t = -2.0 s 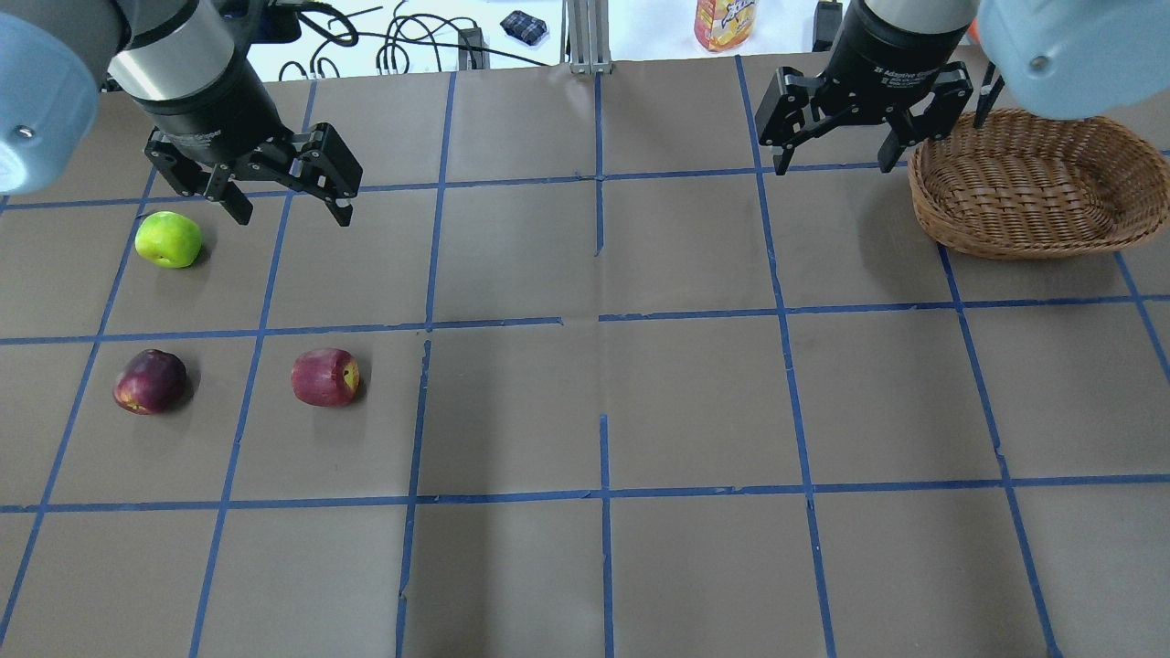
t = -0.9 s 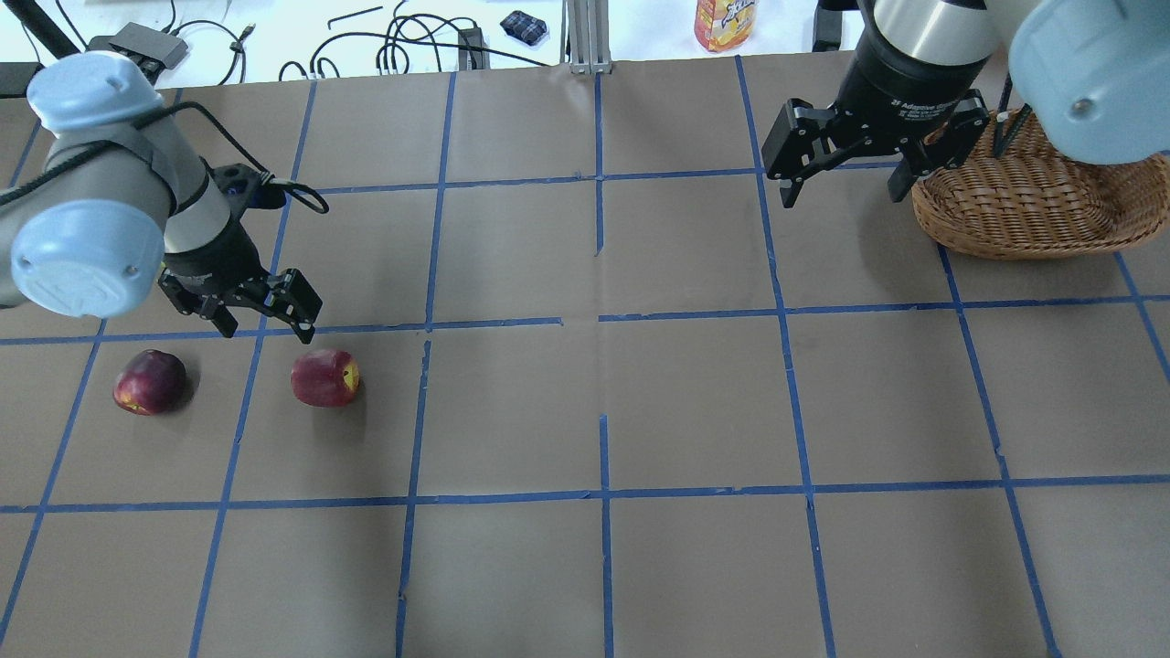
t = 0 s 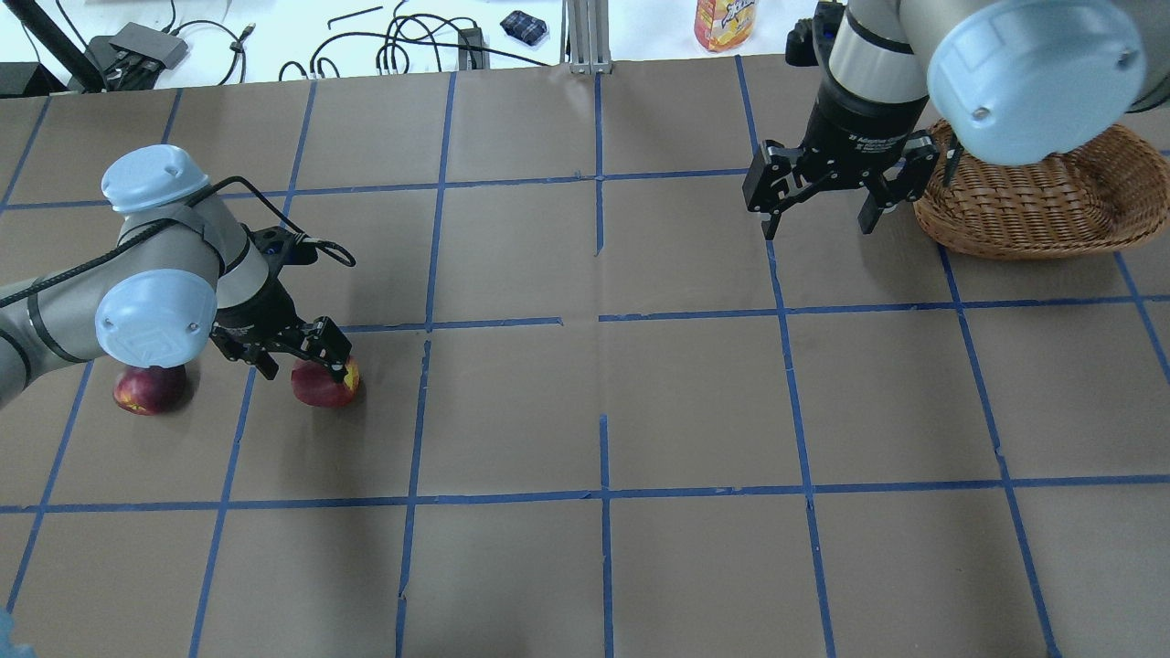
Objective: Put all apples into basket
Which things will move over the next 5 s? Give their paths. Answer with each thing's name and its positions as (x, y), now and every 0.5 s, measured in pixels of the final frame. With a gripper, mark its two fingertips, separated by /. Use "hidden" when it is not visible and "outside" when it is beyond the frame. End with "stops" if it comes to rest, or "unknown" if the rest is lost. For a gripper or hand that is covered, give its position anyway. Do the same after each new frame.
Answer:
red apple: (325, 377) (388, 360) (475, 337) (562, 314) (598, 319) (625, 328) stops
robot's left gripper: (276, 374)/(339, 376) (302, 383)/(348, 384) (365, 348)/(412, 343) (532, 319)/(579, 306) (600, 329)/(650, 318) (556, 300)/(623, 284) (315, 271)/(387, 258) (119, 303)/(186, 295) (103, 343)/(163, 337) (115, 367)/(173, 361) (122, 384)/(178, 381)
robot's right gripper: (772, 229)/(863, 224) (778, 174)/(872, 169) (782, 162)/(880, 157) (794, 168)/(894, 163) (796, 173)/(897, 168) (766, 259)/(849, 255) (703, 301)/(775, 299) (612, 300)/(680, 299) (602, 308)/(669, 306) (601, 321)/(665, 319) (606, 320)/(663, 318)

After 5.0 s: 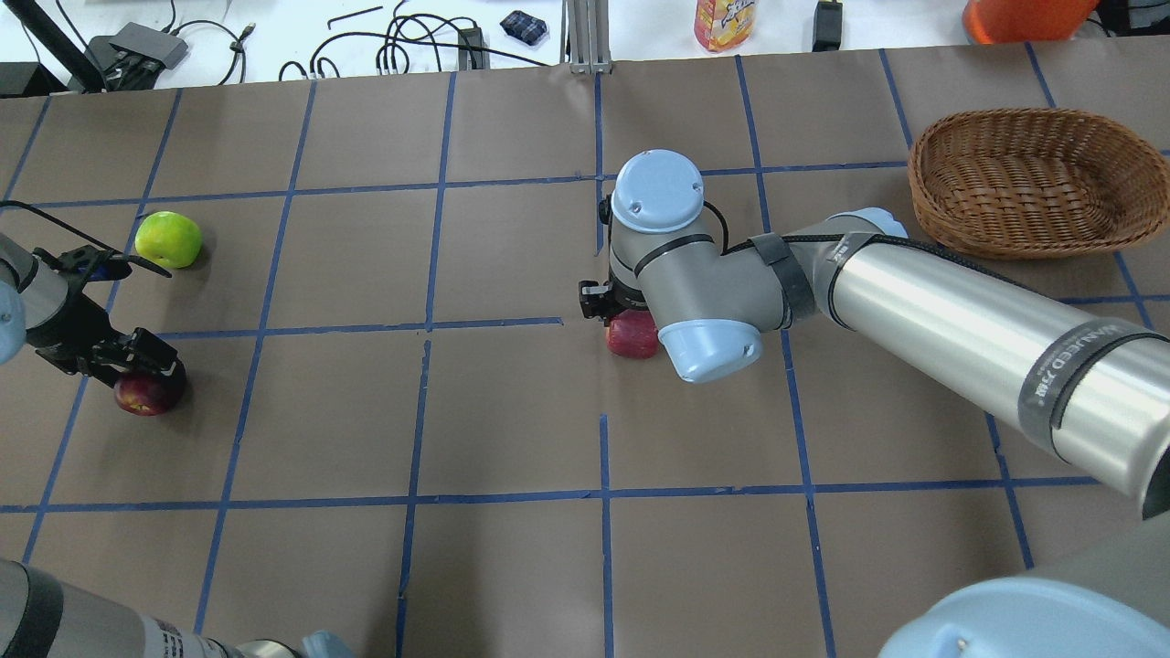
red apple: (633, 331) (760, 282) (888, 233) (1048, 202) (1139, 186) (1099, 174) (1015, 155) (958, 165) (949, 170) (949, 170) hidden
dark purple-red apple: (152, 382) (173, 364) (195, 345) (316, 318) (475, 302) (575, 304) (660, 309) (665, 319) (637, 320) stops
robot's left gripper: (122, 384)/(178, 381) (121, 389)/(176, 387) (151, 355)/(202, 356) (290, 312)/(344, 309) (458, 311)/(514, 298) (575, 310)/(629, 290) (633, 316)/(687, 296) (646, 334)/(705, 313) (571, 313)/(635, 297) (440, 265)/(511, 258) (270, 256)/(346, 260)
robot's right gripper: (606, 320)/(663, 318) (652, 273)/(700, 274) (839, 211)/(893, 216) (1043, 184)/(1102, 183) (1145, 165)/outside (1133, 142)/outside (1107, 130)/outside (1084, 144)/(1146, 135) (977, 165)/(1034, 159) (782, 203)/(847, 205) (648, 278)/(712, 268)

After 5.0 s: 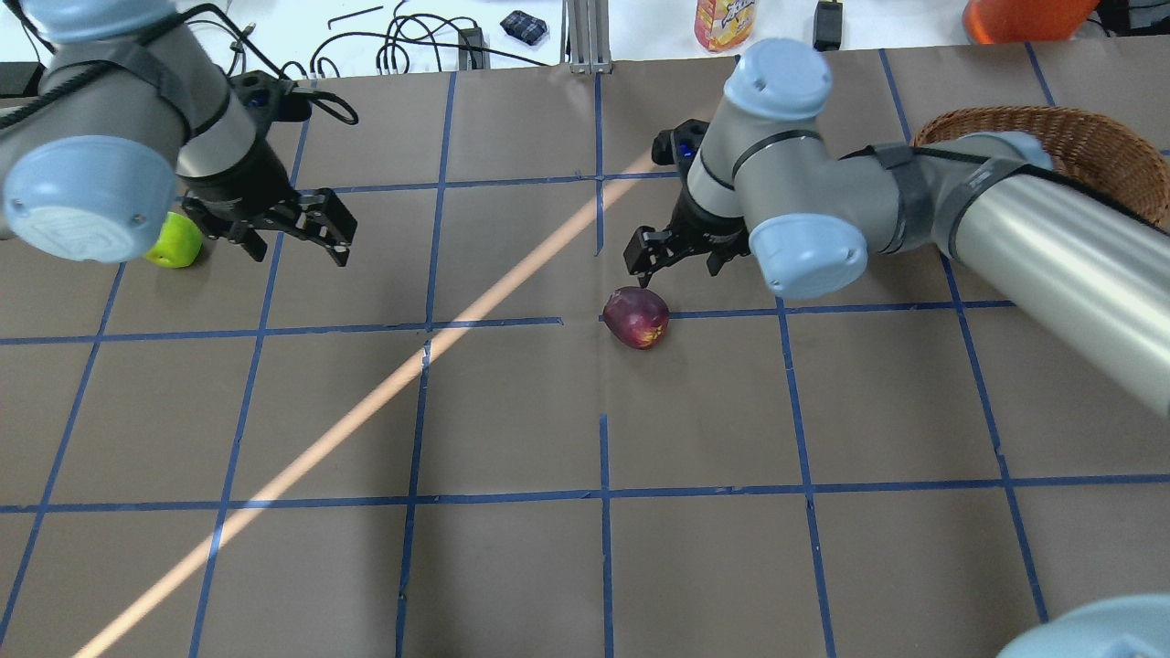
dark purple-red apple: (636, 316) (638, 320) (640, 320) (749, 254) (859, 189) (1009, 133) (1097, 140) (1110, 148) (1091, 155) stops
green apple: (168, 239) (168, 239) (168, 239) (168, 239) (168, 239) (168, 239) (168, 239) (168, 239) (168, 239) (173, 238) (256, 218)
robot's left gripper: (270, 256)/(346, 260) (197, 267)/(272, 272) (260, 231)/(343, 231) (264, 225)/(347, 223) (230, 218)/(314, 214) (218, 206)/(297, 204) (171, 192)/(237, 203) (127, 206)/(185, 220) (139, 225)/(191, 236) (155, 236)/(202, 242) (236, 222)/(288, 213)
robot's right gripper: (648, 278)/(712, 268) (617, 314)/(667, 279) (618, 333)/(659, 294) (635, 318)/(671, 285) (795, 213)/(844, 182) (993, 144)/(1038, 105) (1092, 155)/(1132, 118) (1106, 155)/(1145, 120) (1101, 158)/(1146, 117) (1111, 155)/(1156, 115) (1147, 136)/outside

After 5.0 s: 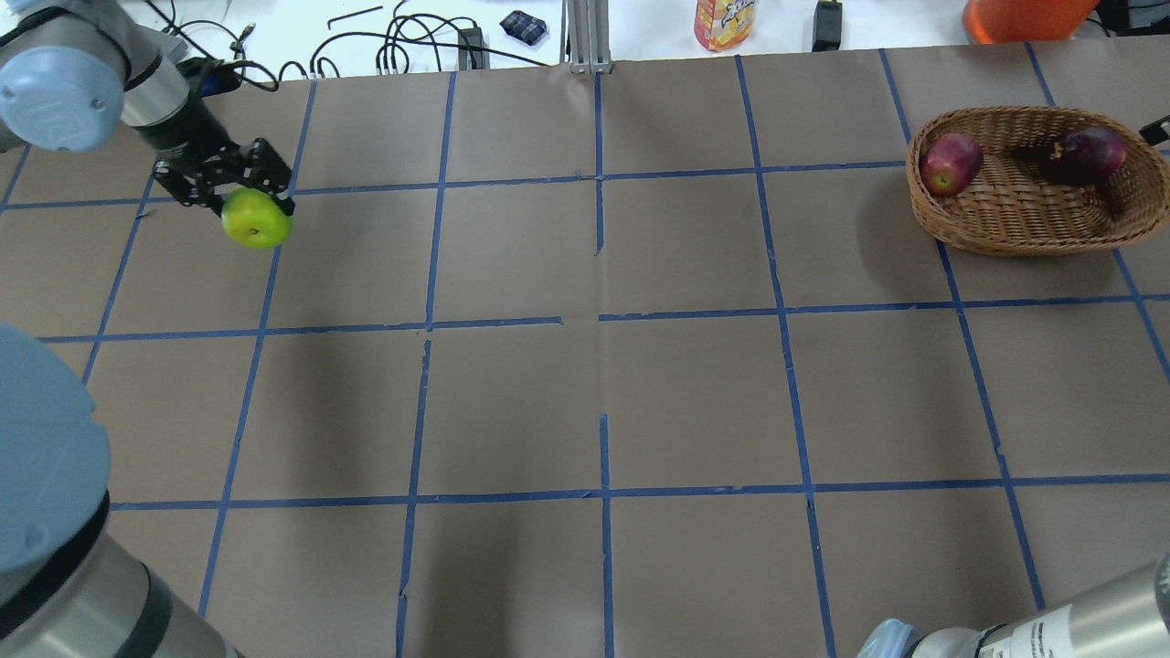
green apple: (256, 218) (463, 257) (594, 289) (620, 330) (629, 347) (627, 345) (629, 345) (621, 349) (620, 351) (713, 252) (827, 170)
robot's left gripper: (236, 222)/(288, 213) (442, 265)/(502, 250) (563, 295)/(623, 276) (600, 328)/(660, 311) (547, 288)/(615, 270) (359, 218)/(433, 215) (257, 208)/(343, 215) (236, 204)/(327, 212) (222, 200)/(315, 207) (221, 213)/(316, 216) (231, 221)/(325, 220)
robot's right gripper: (1147, 136)/outside (1090, 116)/(1163, 88) (885, 184)/(977, 177) (792, 240)/(883, 237) (778, 256)/(864, 255) (699, 274)/(774, 279) (615, 319)/(684, 311) (587, 348)/(650, 332) (588, 358)/(647, 342) (633, 284)/(692, 275) (803, 157)/(870, 148)

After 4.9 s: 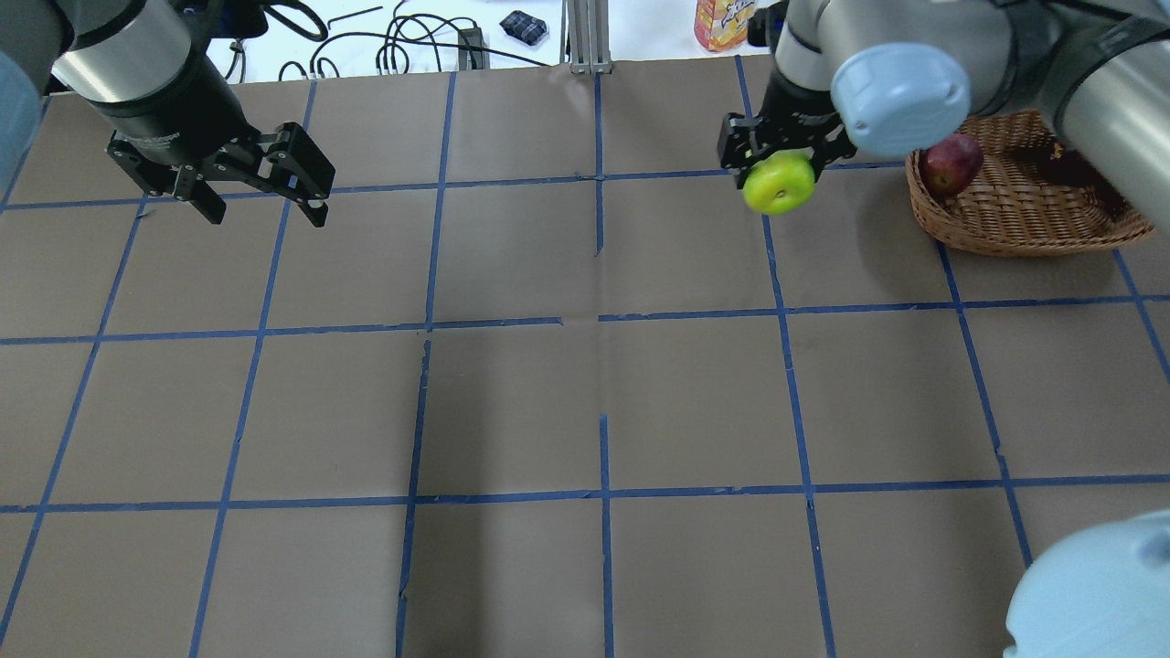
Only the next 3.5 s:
green apple: (779, 181) (949, 144) (1040, 147) (1036, 185) stops
robot's left gripper: (227, 217)/(321, 218) (226, 220)/(322, 217) (220, 216)/(317, 213) (217, 216)/(315, 213) (214, 213)/(313, 211) (214, 207)/(313, 204) (214, 204)/(313, 201) (204, 203)/(305, 201)
robot's right gripper: (743, 185)/(809, 180) (934, 128)/(998, 108) (1018, 167)/(1071, 146) (1025, 173)/(1082, 151) (1040, 143)/(1101, 118) (976, 95)/(1060, 83) (825, 151)/(918, 141) (791, 178)/(884, 156)

